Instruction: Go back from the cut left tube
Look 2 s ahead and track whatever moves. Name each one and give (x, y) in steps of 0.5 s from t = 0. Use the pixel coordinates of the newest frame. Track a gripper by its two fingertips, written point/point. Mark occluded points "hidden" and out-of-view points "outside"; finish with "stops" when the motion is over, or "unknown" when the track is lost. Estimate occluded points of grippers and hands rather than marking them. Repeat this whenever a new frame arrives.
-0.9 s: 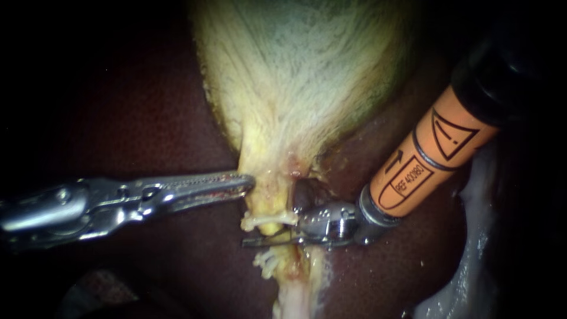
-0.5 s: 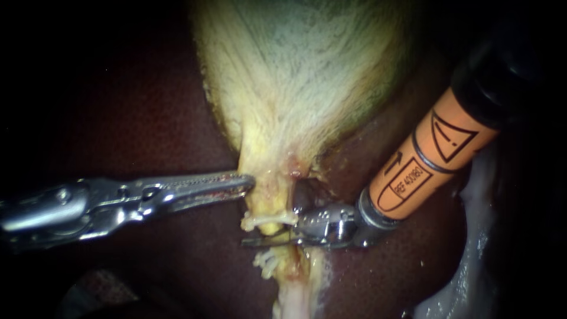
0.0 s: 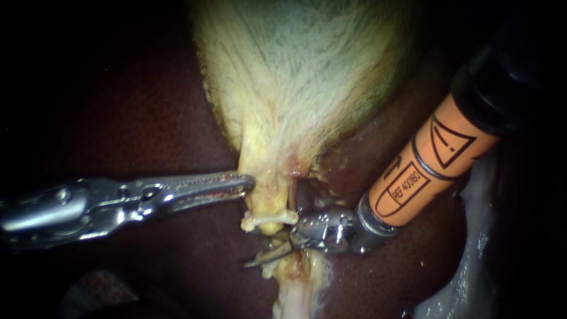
left gripper: (254, 179)/(253, 185) (254, 179)/(253, 185) (256, 179)/(255, 185) (262, 177)/(261, 184) (283, 175)/(281, 182)
right gripper: (244, 263)/(245, 266) (299, 234)/(303, 271) (360, 192)/(371, 235) (372, 177)/(384, 223) (372, 178)/(384, 224)

